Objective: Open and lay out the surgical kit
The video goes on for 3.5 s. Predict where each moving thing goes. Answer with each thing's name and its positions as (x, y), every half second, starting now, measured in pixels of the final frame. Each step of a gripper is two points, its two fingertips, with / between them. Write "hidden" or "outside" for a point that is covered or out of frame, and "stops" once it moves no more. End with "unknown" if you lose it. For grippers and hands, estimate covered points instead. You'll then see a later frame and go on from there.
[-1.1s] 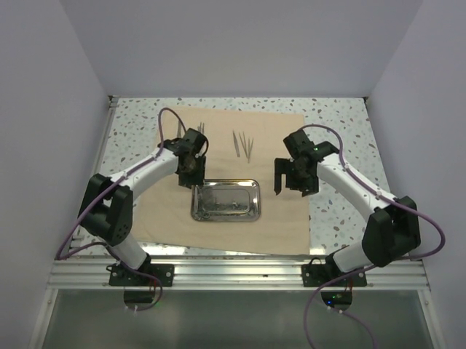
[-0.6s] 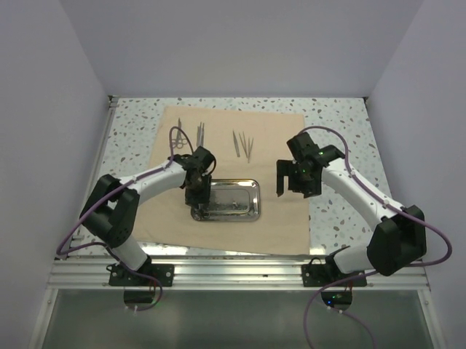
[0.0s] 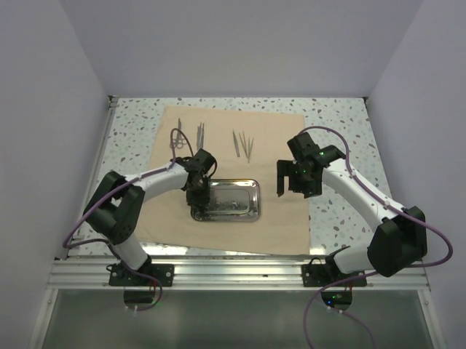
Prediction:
steel ring-handled scissors: (215, 210) (216, 208) (216, 207) (200, 176) (183, 148) (178, 137) stops
robot's left gripper: (201, 208)/(207, 208) (207, 201)/(209, 201) (207, 200)/(207, 200) (204, 173)/(204, 173) (183, 146)/(183, 146) (175, 131)/(185, 130) (162, 133)/(177, 131) (156, 132)/(172, 129)
robot's right gripper: (279, 195)/(304, 196) (280, 194)/(304, 196) (280, 195)/(304, 196) (280, 194)/(304, 196) (280, 195)/(304, 196) (280, 194)/(305, 196) (276, 172)/(302, 174) (283, 132)/(310, 136)

